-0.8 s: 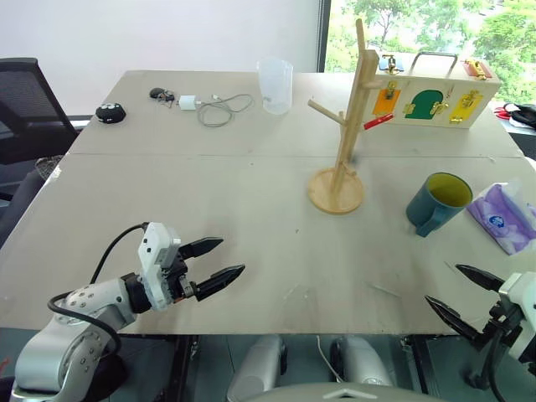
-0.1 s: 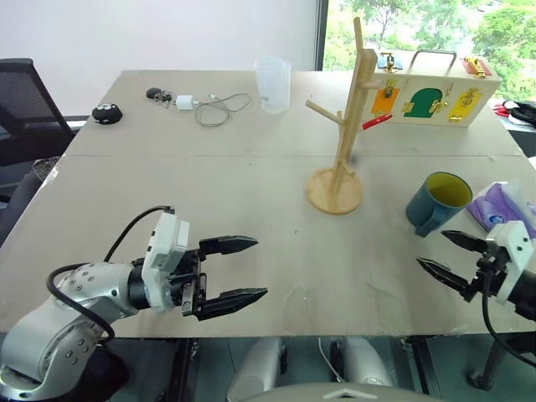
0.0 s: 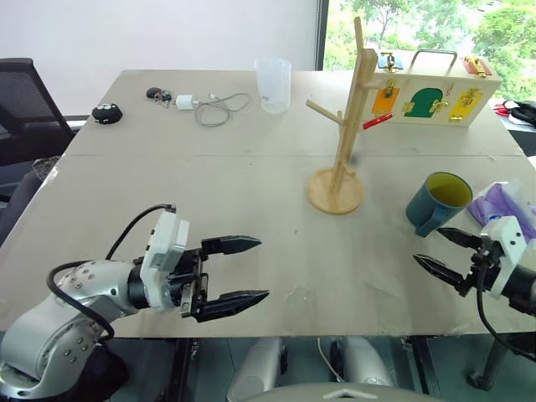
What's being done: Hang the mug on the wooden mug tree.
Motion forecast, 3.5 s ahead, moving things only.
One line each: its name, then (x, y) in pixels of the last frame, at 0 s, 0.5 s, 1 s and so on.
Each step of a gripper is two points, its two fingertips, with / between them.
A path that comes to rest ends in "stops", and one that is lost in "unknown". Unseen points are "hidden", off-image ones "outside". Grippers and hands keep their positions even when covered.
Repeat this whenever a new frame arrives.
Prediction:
teal mug with yellow interior: (438, 203) (438, 203) (431, 205) (424, 188) (411, 148) (399, 109) (385, 128) (379, 165)
wooden mug tree: (345, 137) (345, 137) (345, 137) (345, 137) (344, 137) (343, 137) (348, 137) (356, 138)
left gripper: (261, 242)/(270, 292) (262, 241)/(270, 293) (261, 241)/(270, 291) (260, 235)/(270, 286) (243, 227)/(257, 274) (227, 218)/(245, 263) (221, 209)/(244, 250) (225, 205)/(250, 242)
right gripper: (436, 229)/(413, 255) (427, 230)/(407, 247) (405, 224)/(401, 227) (399, 208)/(397, 209) (391, 174)/(389, 177) (383, 141)/(381, 144) (381, 128)/(378, 144) (399, 130)/(390, 157)

